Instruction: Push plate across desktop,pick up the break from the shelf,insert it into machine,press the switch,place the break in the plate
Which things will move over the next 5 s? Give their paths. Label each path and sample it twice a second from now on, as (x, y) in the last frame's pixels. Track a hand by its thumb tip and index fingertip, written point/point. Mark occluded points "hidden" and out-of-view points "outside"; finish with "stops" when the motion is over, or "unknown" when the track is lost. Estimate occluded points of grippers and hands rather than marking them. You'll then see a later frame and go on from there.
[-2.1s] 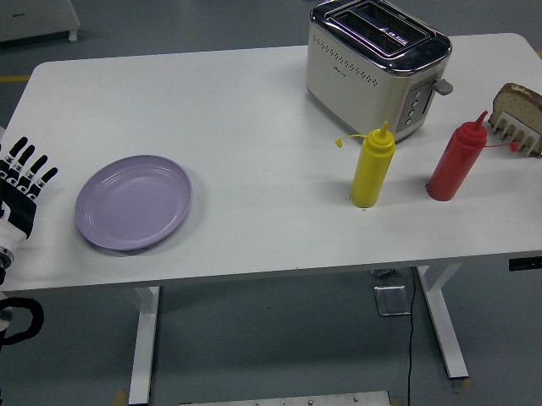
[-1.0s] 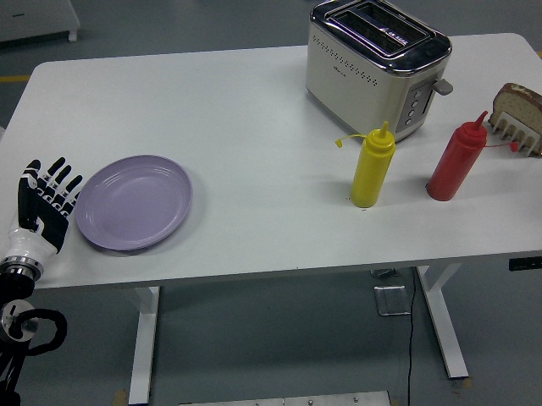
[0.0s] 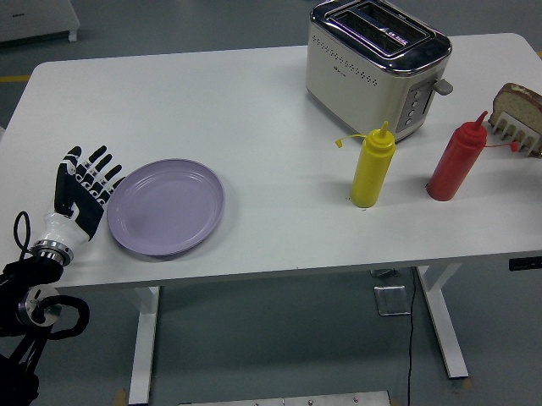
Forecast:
purple plate: (165, 207) (182, 210) (212, 209) (245, 210) (265, 213) (272, 215) stops
slice of bread: (520, 118) (520, 118) (520, 118) (520, 116) (519, 112) (519, 91) (524, 41) (488, 2) (414, 0) (387, 1) (386, 6)
left robot hand: (78, 149)/(104, 148) (102, 147)/(128, 147) (135, 145)/(161, 146) (170, 143)/(196, 145) (187, 138)/(214, 140) (161, 119)/(190, 119) (78, 102)/(113, 97) (11, 122)/(40, 108) (0, 144)/(19, 125) (0, 151)/(23, 131) (0, 150)/(25, 130)
right robot hand: outside (527, 100)/(540, 61) (516, 101)/(534, 65) (518, 104)/(529, 79) (520, 99)/(527, 82) (528, 77)/(532, 59) (540, 52)/(540, 30) outside outside outside outside

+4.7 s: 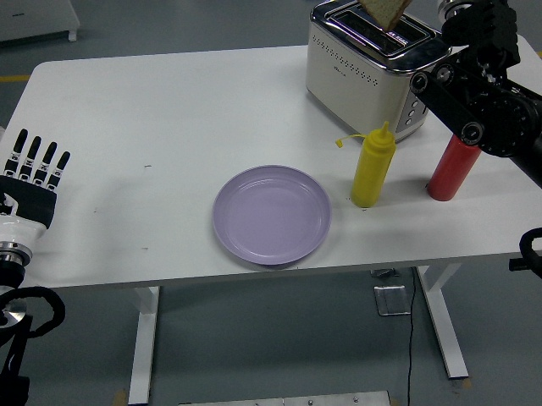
slice of bread: (385, 2) (386, 9) (385, 16) (380, 25) (374, 29) stops
left robot hand: (0, 151)/(25, 131) (0, 149)/(25, 130) (0, 148)/(25, 129) (0, 148)/(25, 129) (0, 149)/(26, 129) (0, 147)/(20, 128) (0, 145)/(9, 126) (0, 144)/(5, 125) (0, 144)/(6, 126) stops
right robot hand: outside outside (400, 2)/(397, 0) (388, 7)/(392, 0) outside outside outside outside (522, 61)/(498, 46) (483, 74)/(459, 64) (461, 85)/(439, 78)

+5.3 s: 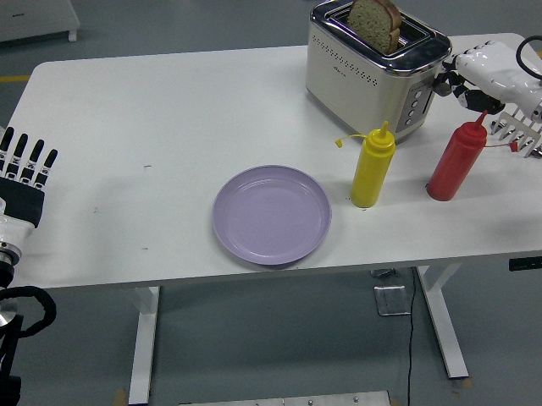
slice of bread: (373, 29) (373, 29) (373, 31) (371, 40) (370, 47) (370, 45) (372, 35) stops
gray toaster lever: (443, 88) (443, 88) (440, 92) (435, 101) (433, 108) (435, 105) (440, 95) stops
right robot hand: (457, 91)/(434, 85) (462, 90)/(439, 84) (455, 95)/(434, 87) (450, 106)/(429, 97) (449, 115)/(428, 106) (452, 111)/(430, 102) (483, 82)/(462, 70) (512, 50)/(497, 33) (530, 23)/(525, 0) outside outside

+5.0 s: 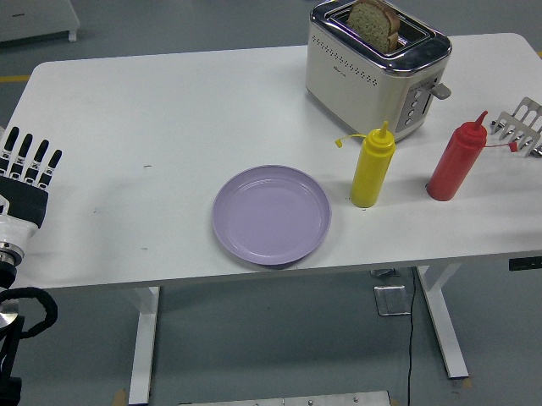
slice of bread: (373, 31) (373, 31) (373, 31) (373, 31) (373, 31) (373, 31) (372, 32) (372, 32) (370, 31) (365, 28) (370, 17)
right robot hand: outside outside (449, 2)/(445, 0) (392, 9)/(397, 0) (363, 19)/(381, 0) (357, 27)/(380, 3) (363, 29)/(381, 8) (371, 26)/(382, 11) (368, 26)/(378, 8) (360, 23)/(369, 6) (371, 4)/(378, 0)

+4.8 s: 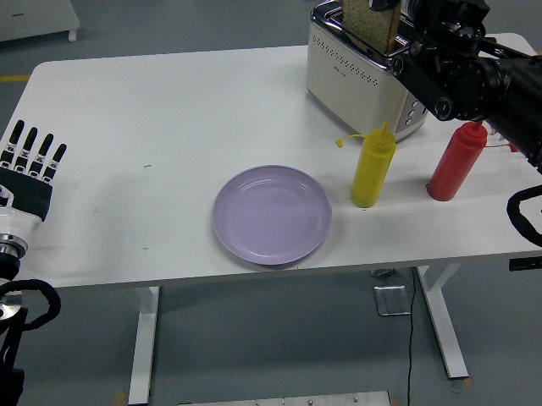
slice of bread: (370, 17) hidden hidden (263, 107) (267, 177) (267, 193) (267, 191) (269, 192) (266, 190) (265, 193) (265, 195)
right robot hand: (371, 4)/(378, 0) outside outside (257, 76)/(249, 51) (254, 151)/(244, 130) (253, 167)/(244, 148) (255, 164)/(247, 146) (258, 163)/(252, 147) (257, 160)/(253, 143) (257, 151)/(256, 135) (252, 122)/(252, 105)

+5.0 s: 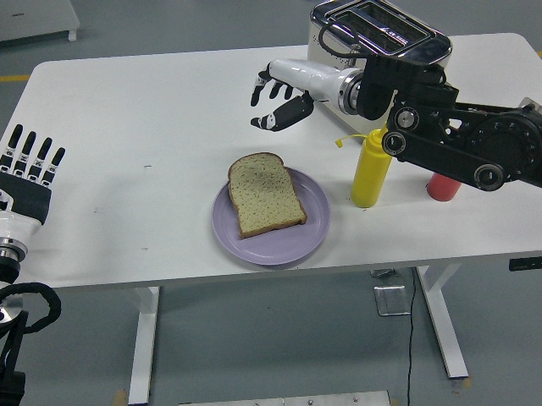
left robot hand: (0, 145)/(19, 126) (0, 146)/(16, 128) (0, 140)/(0, 121) (0, 135)/(0, 117) (0, 135)/(1, 117) (0, 139)/(4, 120) (0, 136)/(4, 118) (0, 135)/(5, 117) (0, 134)/(5, 116) (0, 135)/(8, 117) (0, 138)/(14, 119)

